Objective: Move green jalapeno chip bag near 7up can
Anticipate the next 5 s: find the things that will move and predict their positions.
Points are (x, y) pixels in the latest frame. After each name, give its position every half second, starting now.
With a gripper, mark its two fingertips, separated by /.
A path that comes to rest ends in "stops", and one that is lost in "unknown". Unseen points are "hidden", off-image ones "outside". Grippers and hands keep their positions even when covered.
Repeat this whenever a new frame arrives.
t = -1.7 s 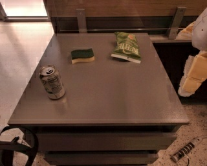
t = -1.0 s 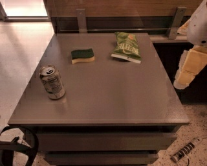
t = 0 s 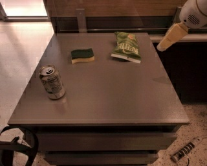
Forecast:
robot gripper with yellow fingers: (160, 49)/(166, 39) (149, 42)/(155, 36) (144, 40)/(150, 35) (141, 41)/(147, 36) (133, 46)/(138, 40) (125, 50)/(130, 40) (119, 51)/(125, 39) (116, 51)/(122, 39) (116, 49)/(121, 41) (116, 48)/(120, 41) (116, 47)/(120, 41)

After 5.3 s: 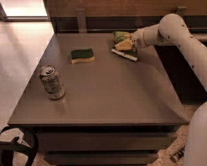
green jalapeno chip bag: (125, 46) (125, 46) (125, 46) (136, 31) (146, 19) (152, 16) (153, 19) (141, 31) (136, 38) (132, 44) (123, 54)
robot gripper with yellow fingers: (116, 47)/(120, 41) (116, 47)/(120, 41) (116, 47)/(120, 41) (127, 32)/(131, 26) (136, 20)/(140, 13) (141, 16)/(144, 9) (141, 21)/(144, 12) (132, 34)/(135, 24) (127, 43)/(129, 32) (123, 49)/(125, 38) (114, 59)/(116, 48)

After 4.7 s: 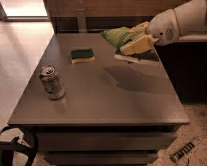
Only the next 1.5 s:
green jalapeno chip bag: (131, 46) (120, 59) (111, 67) (103, 72)
robot gripper with yellow fingers: (122, 51)/(124, 40) (110, 63)/(112, 52) (100, 72)/(103, 60) (92, 78)/(95, 66)

